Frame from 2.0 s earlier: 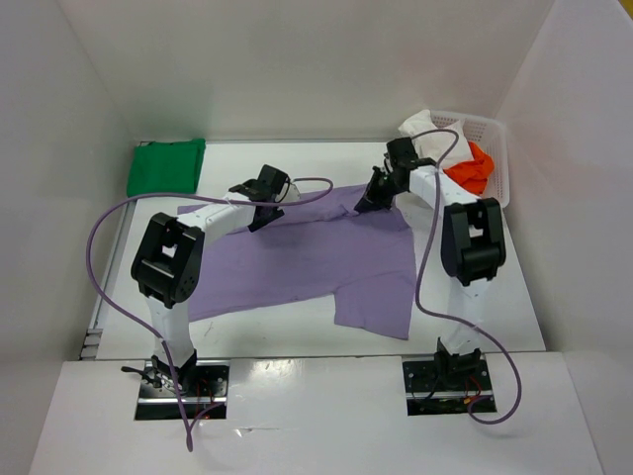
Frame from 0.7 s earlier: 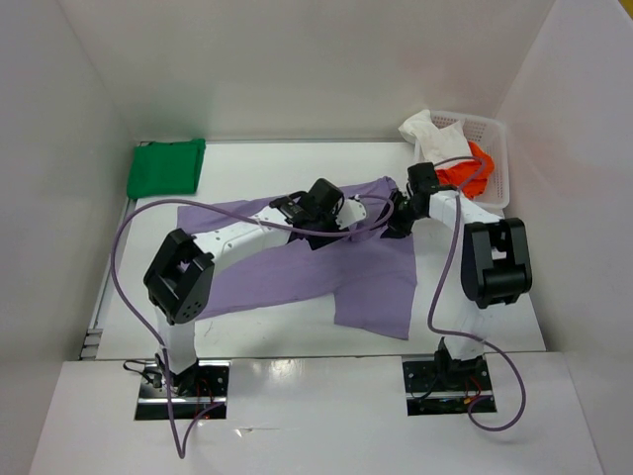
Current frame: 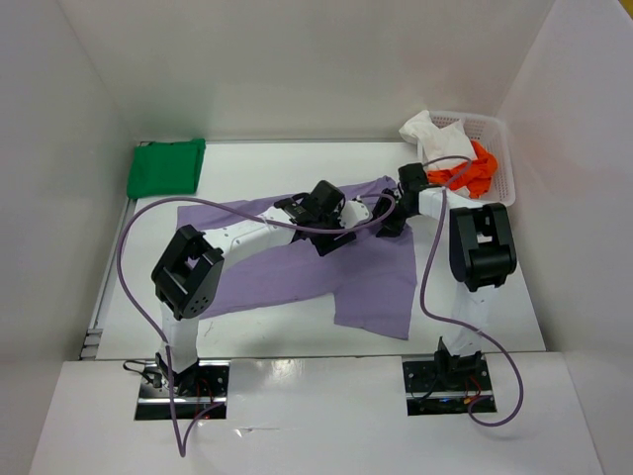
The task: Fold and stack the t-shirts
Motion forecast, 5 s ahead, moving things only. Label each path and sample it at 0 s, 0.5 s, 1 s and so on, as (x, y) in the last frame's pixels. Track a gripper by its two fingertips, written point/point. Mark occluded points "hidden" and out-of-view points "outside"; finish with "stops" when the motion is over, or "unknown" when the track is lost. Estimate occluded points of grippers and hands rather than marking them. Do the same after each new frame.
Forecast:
robot's left gripper: (323, 228)/(333, 249) (323, 227)/(333, 247) (331, 226)/(339, 250) (331, 230)/(339, 255) (332, 233)/(340, 257) (340, 217)/(350, 241) (334, 228)/(343, 251) (338, 230)/(344, 242) (342, 233)/(346, 243) (341, 236)/(341, 236) (340, 232)/(340, 232)
robot's right gripper: (365, 226)/(376, 234) (374, 232)/(374, 232) (383, 218)/(389, 220) (385, 236)/(396, 239) (387, 236)/(388, 236) (394, 232)/(394, 232) (387, 228)/(395, 231) (381, 230)/(395, 235) (387, 236)/(388, 237) (383, 236)/(395, 239) (387, 239)/(388, 239)

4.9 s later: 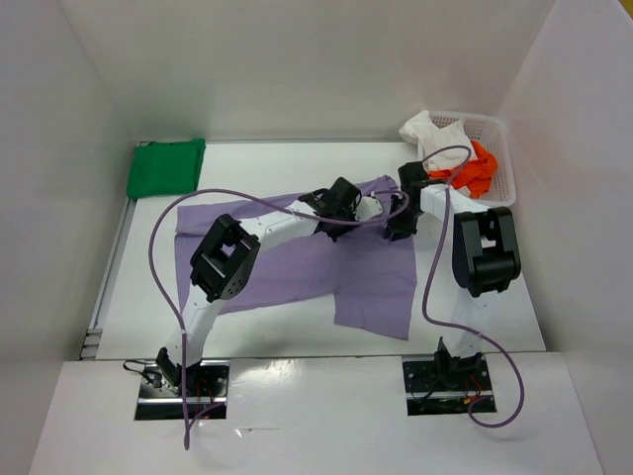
robot's left gripper: (341, 232)/(341, 232) (338, 224)/(338, 224) (338, 190)/(342, 199) (312, 202)/(318, 213) (323, 222)/(330, 239) (331, 222)/(338, 241) (333, 224)/(340, 243) (334, 223)/(341, 242) (339, 226)/(347, 244) (337, 236)/(349, 250) (342, 241)/(351, 250)
robot's right gripper: (387, 237)/(391, 239) (387, 238)/(387, 238) (381, 220)/(389, 223) (361, 236)/(375, 241) (365, 231)/(375, 234) (372, 231)/(373, 231) (380, 231)/(380, 231) (395, 235)/(397, 236) (396, 239)/(407, 240) (392, 231)/(402, 234) (391, 234)/(401, 237)

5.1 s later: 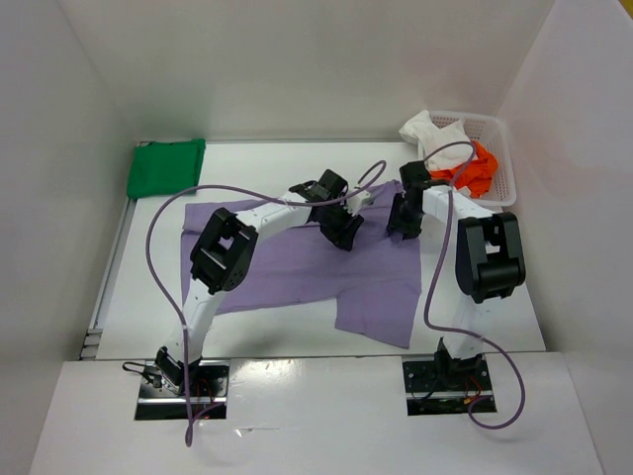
purple t-shirt: (314, 258) (314, 258) (314, 258) (314, 259) (314, 259) (314, 259) (314, 259) (314, 258) (316, 249) (318, 240) (318, 240)
robot's left gripper: (343, 242)/(351, 250) (348, 244)/(348, 244) (342, 243)/(342, 243) (338, 251)/(338, 251) (329, 248)/(338, 257) (270, 196)/(286, 208) (173, 203)/(195, 206) (184, 216)/(200, 218) (212, 209)/(212, 209) (200, 185)/(217, 191) (187, 168)/(211, 178)
robot's right gripper: (390, 235)/(401, 238) (397, 239)/(397, 239) (397, 242)/(397, 242) (400, 246)/(402, 246) (408, 256)/(414, 258) (374, 204)/(385, 204) (372, 188)/(386, 189) (388, 193)/(398, 194) (404, 190)/(404, 190) (393, 184)/(405, 186) (379, 156)/(401, 160)

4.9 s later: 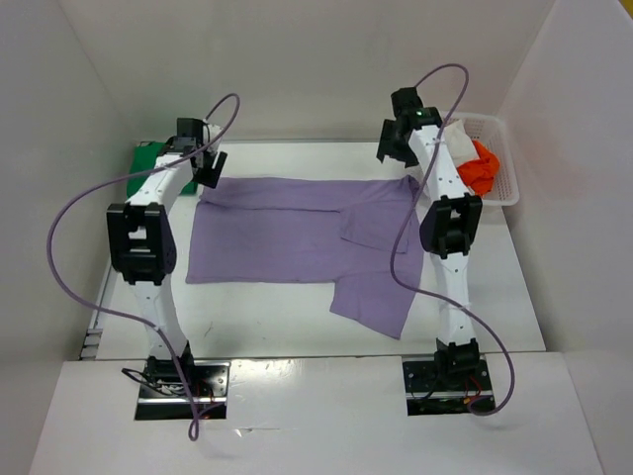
purple t-shirt: (318, 240) (318, 240) (318, 240) (318, 240) (318, 240) (316, 233) (310, 219) (307, 212) stops
robot's left gripper: (189, 174)/(212, 183) (179, 220)/(204, 233) (178, 272)/(200, 286) (183, 267)/(200, 277) (195, 271)/(195, 271) (191, 248)/(191, 248) (191, 221)/(191, 221) (196, 221)/(196, 221) (196, 213)/(196, 213) (197, 211)/(197, 211) (191, 207)/(198, 213)
robot's right gripper: (383, 162)/(404, 166) (388, 214)/(413, 219) (381, 287)/(402, 302) (381, 311)/(400, 330) (387, 327)/(387, 327) (395, 261)/(395, 261) (401, 210)/(401, 210) (397, 186)/(397, 186) (396, 175)/(396, 175) (393, 173)/(393, 173) (388, 172)/(396, 174)

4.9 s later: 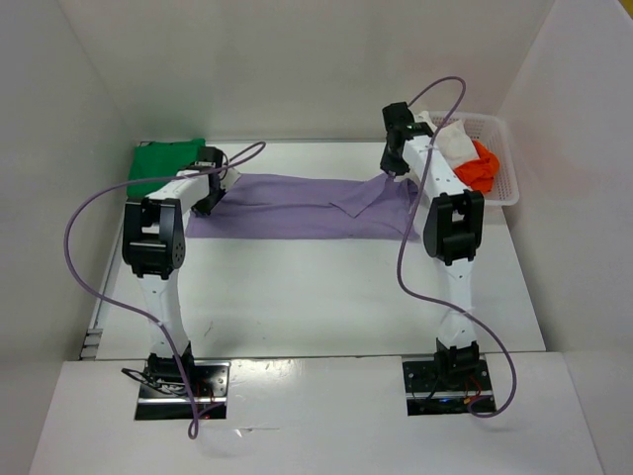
purple t-shirt: (306, 208) (305, 208) (305, 208) (304, 208) (301, 215) (291, 237) (290, 240) (284, 239) (272, 237) stops
robot's left gripper: (194, 210)/(198, 213) (176, 181)/(189, 189) (177, 218)/(193, 228) (181, 220)/(196, 228) (193, 234)/(193, 234) (171, 269)/(187, 291) (174, 220)/(191, 236) (173, 245)/(179, 250) (174, 270)/(183, 282) (183, 276)/(194, 291) (156, 262)/(182, 276)
robot's right gripper: (390, 172)/(395, 174) (385, 172)/(396, 175) (401, 228)/(416, 235) (404, 231)/(418, 241) (410, 234)/(410, 234) (406, 232)/(406, 232) (404, 233)/(404, 233) (399, 228)/(399, 228) (363, 174)/(363, 174) (353, 149)/(381, 152) (284, 223)/(317, 220)

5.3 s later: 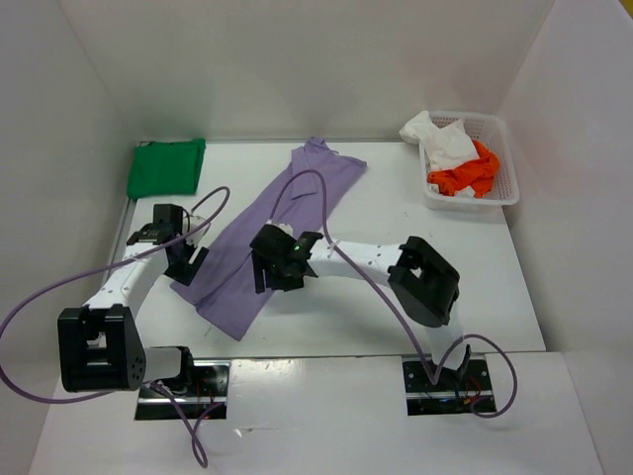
purple t-shirt: (268, 237) (268, 237) (275, 237) (297, 241) (313, 243) stops
robot's left gripper: (158, 267)/(184, 280) (159, 267)/(185, 280) (158, 264)/(185, 278) (179, 247)/(201, 269) (252, 265)/(258, 298) (253, 273)/(243, 305) (274, 318)/(250, 335) (285, 324)/(264, 333) (278, 334)/(278, 334) (274, 336)/(274, 336) (282, 324)/(260, 336)
robot's right gripper: (259, 290)/(283, 288) (249, 304)/(268, 306) (254, 310)/(254, 310) (332, 304)/(332, 304) (344, 313)/(360, 317) (340, 300)/(356, 305) (346, 320)/(361, 325) (346, 326)/(361, 330) (349, 330)/(349, 330) (356, 332)/(356, 332) (351, 313)/(358, 315)

